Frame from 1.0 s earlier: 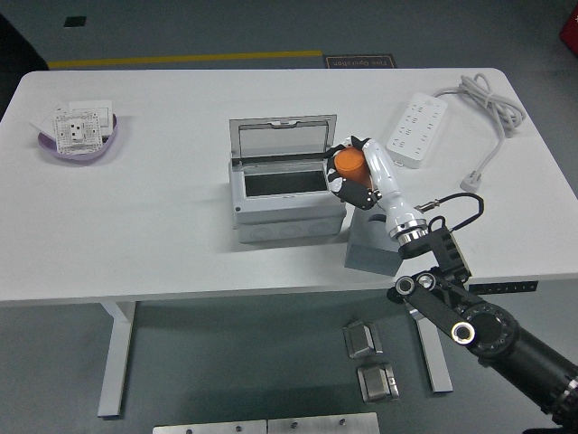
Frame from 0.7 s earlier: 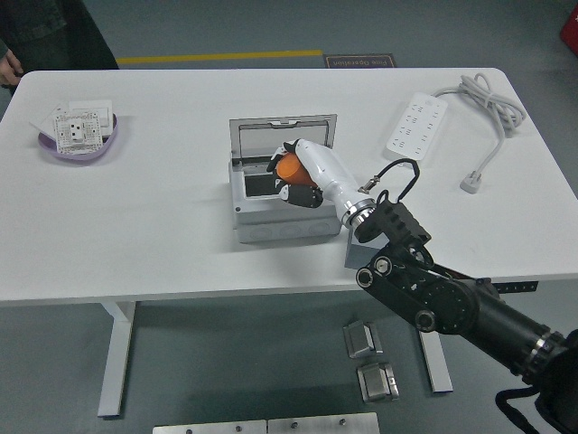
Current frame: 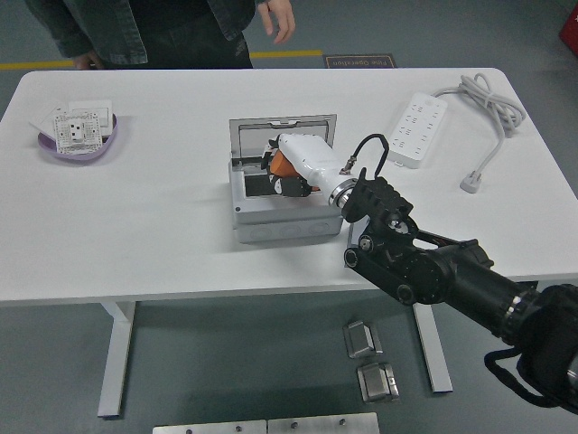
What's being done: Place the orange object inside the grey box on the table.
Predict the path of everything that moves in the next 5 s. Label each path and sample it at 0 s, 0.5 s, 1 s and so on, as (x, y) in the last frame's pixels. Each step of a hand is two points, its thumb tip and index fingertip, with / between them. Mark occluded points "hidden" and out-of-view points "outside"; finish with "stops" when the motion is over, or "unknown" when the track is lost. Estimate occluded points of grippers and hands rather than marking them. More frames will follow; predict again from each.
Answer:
orange cylinder: (294, 170) (288, 175) (288, 175) (305, 182) stops
transparent hinged lid of grey box: (283, 137) (283, 137) (283, 137) (283, 137) (283, 137) (283, 138) (283, 145) (283, 158) (284, 170) (285, 176) (285, 176)
white and black robot hand: (271, 176)/(263, 166) (264, 184)/(254, 169) (262, 184)/(244, 139) (256, 179)/(249, 120) (245, 134)/(244, 75) (265, 131)/(271, 83) (265, 162)/(265, 115) (263, 193)/(258, 147) (274, 195)/(274, 154) (327, 140)/(339, 96) (460, 110)/(483, 78)
human hand on the left: (102, 69)/(92, 78) (132, 23)/(133, 33) (171, 28)/(170, 37) (161, 49)/(161, 53) (163, 47)/(164, 52) (163, 45)/(165, 51) (163, 44)/(166, 50) (164, 44)/(166, 50) (144, 28)/(146, 34) outside outside
human hand on the right: (270, 34)/(275, 43) (267, 122)/(278, 136) (274, 121)/(283, 135) (274, 115)/(284, 133) (273, 108)/(284, 132) (273, 109)/(284, 147) (272, 110)/(284, 138) (273, 112)/(284, 141) (272, 119)/(282, 140) (155, 77)/(164, 86) outside

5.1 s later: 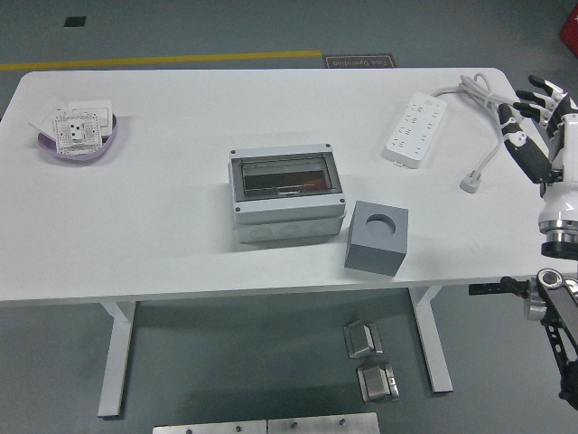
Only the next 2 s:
white and black robot hand: (502, 106)/(528, 79) (513, 114)/(540, 91) (504, 122)/(539, 97) (508, 121)/(550, 94) (515, 119)/(560, 92)

